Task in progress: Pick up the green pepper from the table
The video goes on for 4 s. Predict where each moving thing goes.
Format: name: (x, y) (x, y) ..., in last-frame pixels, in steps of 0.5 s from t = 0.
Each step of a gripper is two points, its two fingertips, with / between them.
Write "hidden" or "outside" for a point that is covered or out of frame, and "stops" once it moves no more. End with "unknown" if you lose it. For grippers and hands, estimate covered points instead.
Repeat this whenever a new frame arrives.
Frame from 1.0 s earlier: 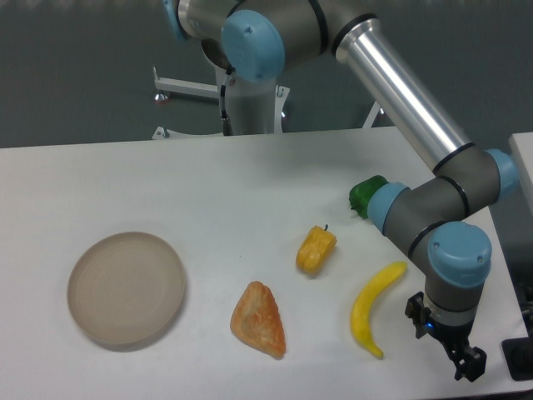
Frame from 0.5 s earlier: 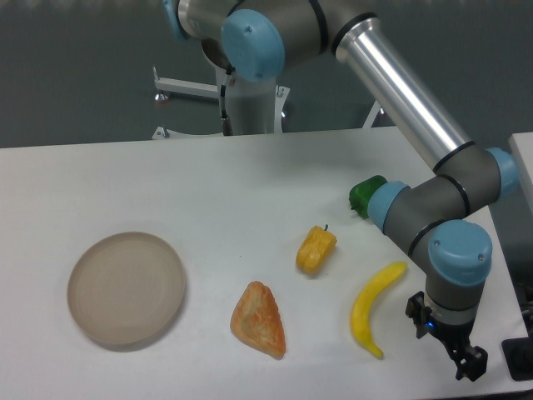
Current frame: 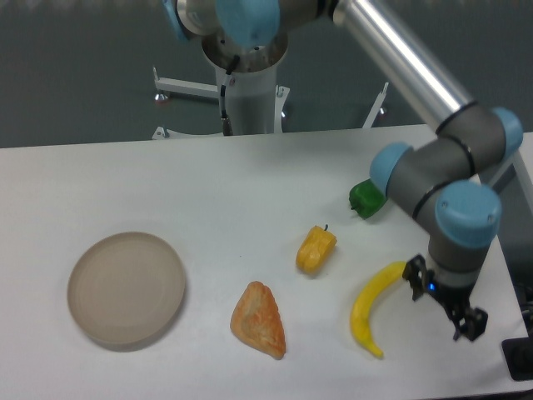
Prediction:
green pepper: (371, 197) (371, 197) (371, 197) (371, 197) (371, 197) (371, 197) (375, 201) (385, 211) (396, 221)
gripper: (456, 337)/(418, 300) (445, 257)/(408, 226) (418, 210)/(385, 180) (407, 197)/(375, 170) (401, 197)/(369, 171) (392, 203)/(361, 177) (386, 198)/(372, 187) (404, 200)/(389, 189) (411, 222)/(396, 208)

